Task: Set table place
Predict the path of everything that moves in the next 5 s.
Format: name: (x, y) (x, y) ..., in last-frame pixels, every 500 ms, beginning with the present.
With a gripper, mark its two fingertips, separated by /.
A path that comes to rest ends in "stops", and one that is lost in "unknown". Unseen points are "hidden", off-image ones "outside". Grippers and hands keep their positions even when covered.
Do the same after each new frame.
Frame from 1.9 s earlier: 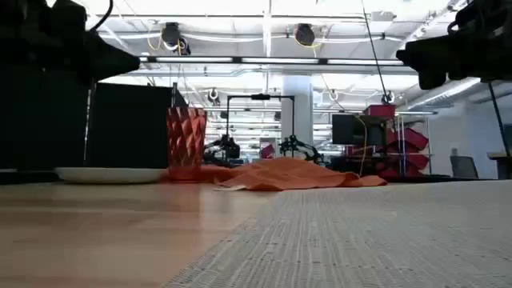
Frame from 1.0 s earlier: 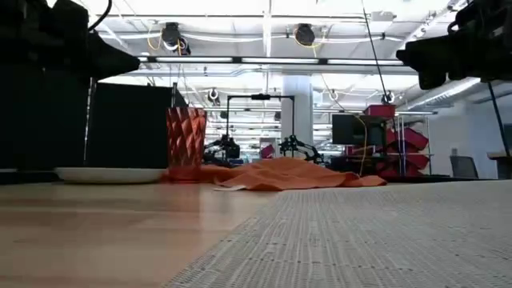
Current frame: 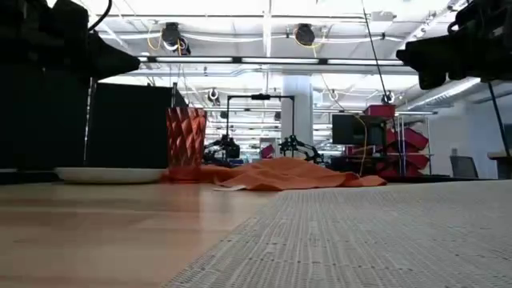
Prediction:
left gripper: (138, 63)/(136, 62) (138, 63)/(136, 62) (158, 17)/(155, 14) (183, 37)/(181, 35) (162, 83)/(160, 82) (170, 84)/(167, 83) (177, 85)/(174, 84) (172, 89)/(170, 88) (179, 95)/(176, 95) (180, 103)/(175, 102) (183, 109)/(177, 109)
right gripper: (397, 55)/(399, 53) (396, 54)/(398, 51) (386, 21)/(392, 10) (325, 5)/(329, 0) (328, 15)/(330, 4) (342, 9)/(345, 6) (345, 26)/(354, 10) (346, 34)/(357, 18) (346, 34)/(357, 19) stops

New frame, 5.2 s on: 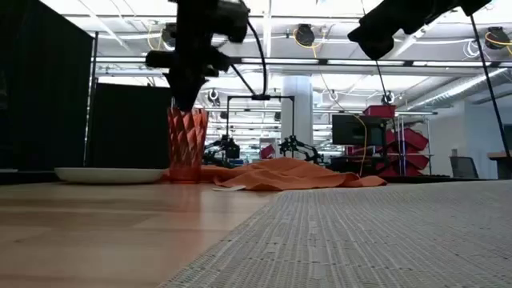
red translucent cup: (187, 144) (195, 144) (206, 133) (225, 103) (239, 105) (252, 108) (235, 109) (205, 112) (188, 119) (171, 126) (161, 137)
left gripper: (186, 111)/(179, 111) (186, 126)/(184, 125) (194, 118)/(195, 116) (210, 86)/(211, 84) (223, 87)/(224, 85) (236, 88)/(237, 86) (222, 90)/(223, 88) (196, 94)/(198, 92) (180, 101)/(182, 99) (164, 107)/(166, 106) (155, 118)/(157, 117)
right gripper: (348, 37)/(359, 22) (352, 35)/(365, 19) (353, 40)/(366, 23) (356, 58)/(368, 42) (356, 68)/(363, 54) (356, 78)/(358, 66) (358, 81)/(358, 70) (357, 79)/(358, 69) (352, 76)/(355, 67) (347, 72)/(353, 65) (344, 67)/(354, 54)

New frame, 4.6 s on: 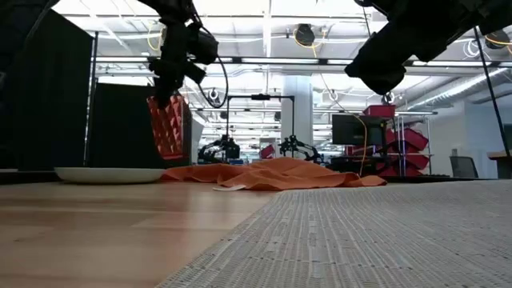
red translucent cup: (167, 127) (160, 140) (155, 147) stops
left gripper: (161, 109)/(162, 107) (154, 121)/(156, 119) (149, 129)/(152, 127) (149, 131)/(155, 127) (150, 131)/(157, 127) (157, 117)/(163, 116) (173, 108)/(176, 106) (200, 124)/(202, 122) (231, 141)/(232, 139) (264, 145)/(263, 143) (276, 174)/(273, 170)
right gripper: (346, 71)/(352, 65) (343, 66)/(354, 52) (342, 63)/(356, 43) (341, 63)/(355, 42) (341, 62)/(355, 42) (341, 62)/(355, 42) (339, 55)/(354, 35) (339, 62)/(350, 46) (345, 62)/(352, 49) (368, 32)/(374, 18) (375, 52)/(379, 39)

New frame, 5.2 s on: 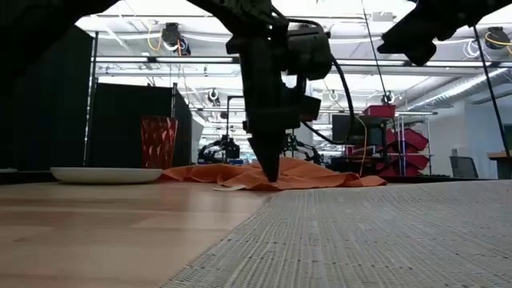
orange cloth napkin: (274, 175) (274, 175) (274, 175) (274, 175) (273, 175) (271, 175) (269, 175) (267, 175) (266, 175) stops
left gripper: (273, 182)/(267, 176) (271, 183)/(266, 177) (270, 189)/(266, 184) (268, 191)/(266, 188) (253, 190)/(251, 188) (231, 189)/(229, 188) (219, 180)/(217, 179) (213, 170)/(211, 168) (194, 175)/(193, 173) (175, 180)/(174, 177) (171, 178)/(171, 175)
right gripper: (377, 50)/(382, 37) (378, 48)/(383, 35) (378, 48)/(384, 35) (381, 50)/(387, 37) (390, 72)/(394, 61) (393, 112)/(395, 104) (390, 139)/(391, 133) (386, 145)/(387, 140) (382, 158)/(385, 152) (378, 170)/(383, 165) (370, 177)/(375, 173)

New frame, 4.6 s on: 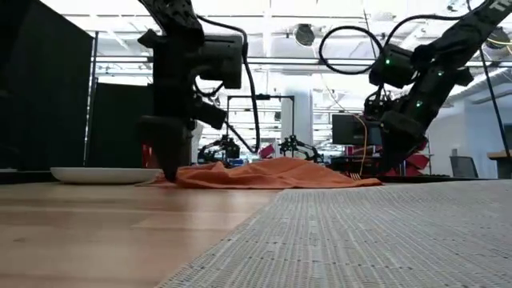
orange cloth napkin: (264, 175) (262, 175) (260, 175) (258, 172) (255, 168) (258, 156) (258, 129) (260, 105) (264, 89) (268, 75) (273, 62)
left gripper: (171, 181)/(170, 178) (172, 177)/(171, 174) (172, 173)/(171, 170) (176, 160)/(175, 158) (182, 142)/(181, 140) (184, 117)/(183, 114) (180, 79)/(178, 77) (177, 39)/(175, 37) outside outside outside
right gripper: (377, 173)/(382, 168) (369, 178)/(374, 174) (361, 183)/(365, 181) (355, 175)/(358, 173) (349, 158)/(352, 155) (342, 121)/(345, 119) (336, 74)/(339, 72) (335, 30)/(337, 28) outside outside outside

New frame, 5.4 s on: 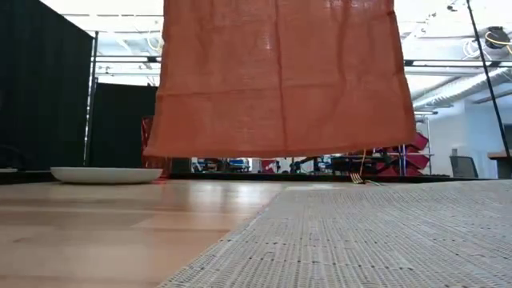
orange cloth napkin: (281, 58) (278, 58) (281, 50) (288, 57) (296, 64) (291, 52) (293, 40) (305, 29) (310, 34) (309, 49) (304, 63)

